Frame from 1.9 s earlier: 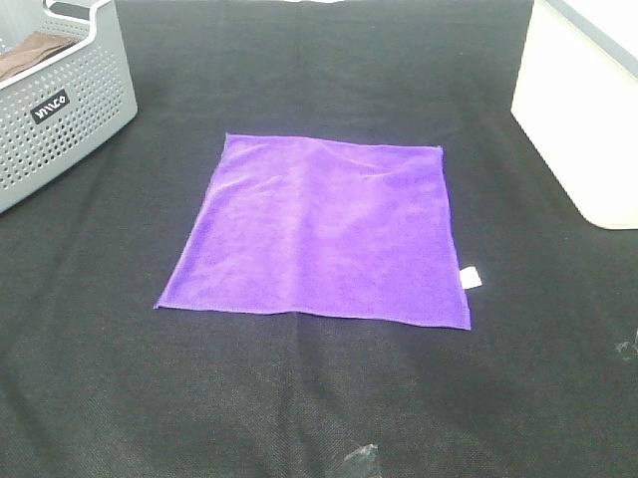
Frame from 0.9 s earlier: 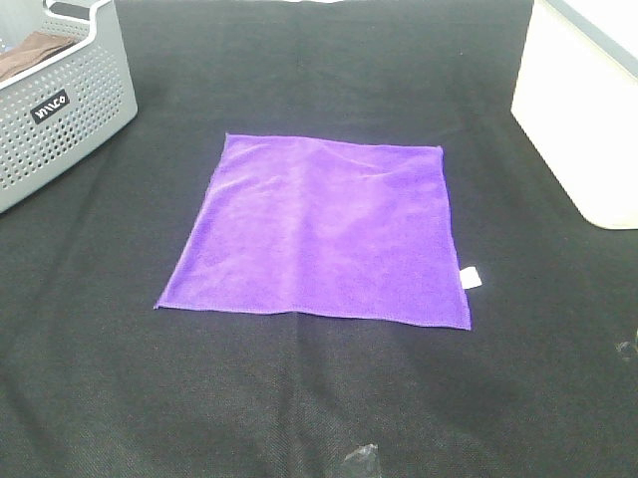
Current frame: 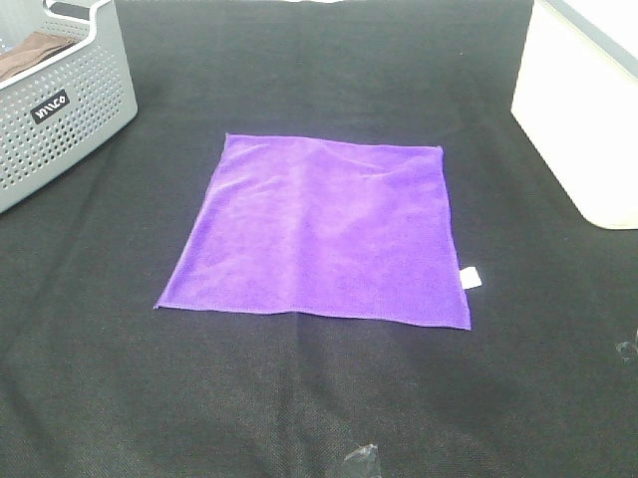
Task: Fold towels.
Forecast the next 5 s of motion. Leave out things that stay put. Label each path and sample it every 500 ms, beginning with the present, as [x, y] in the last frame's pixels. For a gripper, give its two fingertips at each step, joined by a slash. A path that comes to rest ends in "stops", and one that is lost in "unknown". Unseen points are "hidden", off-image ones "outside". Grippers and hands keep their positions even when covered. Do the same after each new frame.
left gripper: outside outside outside outside outside outside outside [16, 261]/[76, 259] [87, 263]/[167, 263] [110, 268]/[184, 266] [133, 274]/[201, 268]
right gripper: outside outside outside outside [596, 213]/[605, 236] [545, 207]/[553, 229] [535, 187]/[581, 212] [526, 176]/[604, 205] [507, 205]/[577, 236] [479, 230]/[541, 262] [452, 255]/[504, 288]

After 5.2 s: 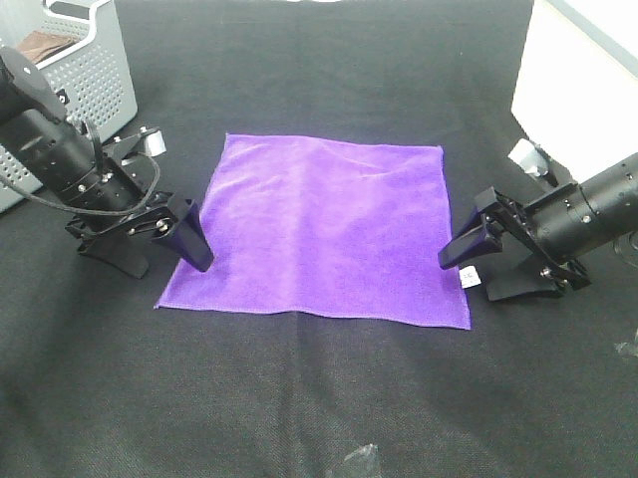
purple towel: [322, 231] [322, 231] [324, 230] [324, 234] [319, 246] [312, 249] [310, 218] [311, 210] [314, 212] stops
left gripper: [143, 276]/[207, 269] [148, 277]/[212, 266] [189, 287]/[237, 283] [205, 304]/[224, 306] [184, 327]/[198, 329] [170, 303]/[180, 304] [186, 214]/[195, 213] [204, 189]/[213, 188] [196, 202]/[219, 200] [174, 188]/[212, 185] [150, 176]/[201, 169]
right gripper: [441, 265]/[489, 298] [436, 272]/[483, 308] [409, 287]/[455, 306] [412, 302]/[435, 308] [426, 311]/[437, 314] [427, 279]/[437, 282] [411, 183]/[421, 185] [404, 171]/[414, 173] [409, 180]/[433, 180] [417, 168]/[456, 172] [425, 149]/[477, 158]

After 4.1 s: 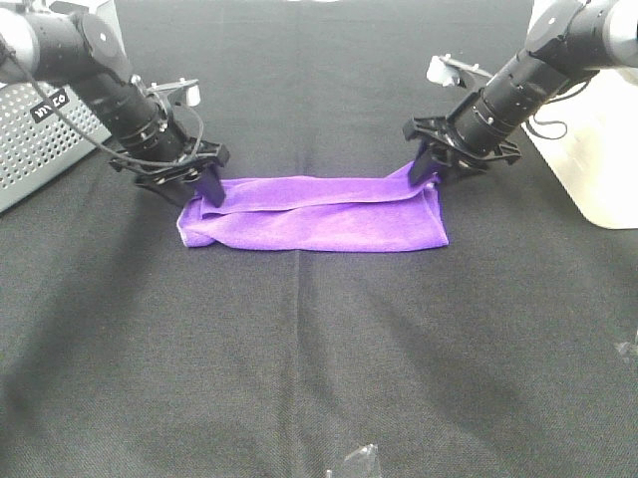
purple towel: [315, 213] [315, 213] [315, 213] [316, 213] [325, 213] [336, 214] [311, 218] [261, 225] [273, 224] [296, 226] [301, 222]
left gripper: [192, 206]/[219, 204] [167, 182]/[209, 178] [148, 193]/[197, 182] [163, 224]/[207, 205] [210, 217]/[259, 203] [237, 219]/[268, 211] [215, 217]/[226, 212] [163, 205]/[174, 201] [223, 189]/[234, 186] [308, 203]/[333, 200] [341, 185]/[400, 180]
right gripper: [411, 182]/[440, 181] [419, 163]/[461, 168] [429, 144]/[481, 154] [443, 106]/[498, 117] [460, 44]/[519, 58] outside outside [538, 4]/[616, 27] [538, 4]/[616, 27] outside outside

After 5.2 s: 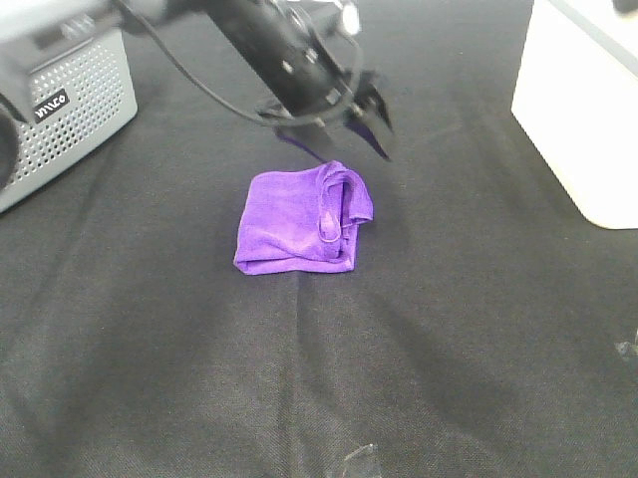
left gripper: [329, 163]/[389, 159] [291, 192]/[351, 188] [341, 218]/[397, 208] [308, 156]/[365, 155] [261, 89]/[320, 97] [150, 8]/[211, 26] outside outside outside outside outside
right gripper: [613, 2]/[622, 12] [589, 90]/[601, 112] [586, 88]/[599, 112] [587, 88]/[600, 112] [591, 90]/[603, 114] [611, 98]/[623, 122] outside outside outside outside outside

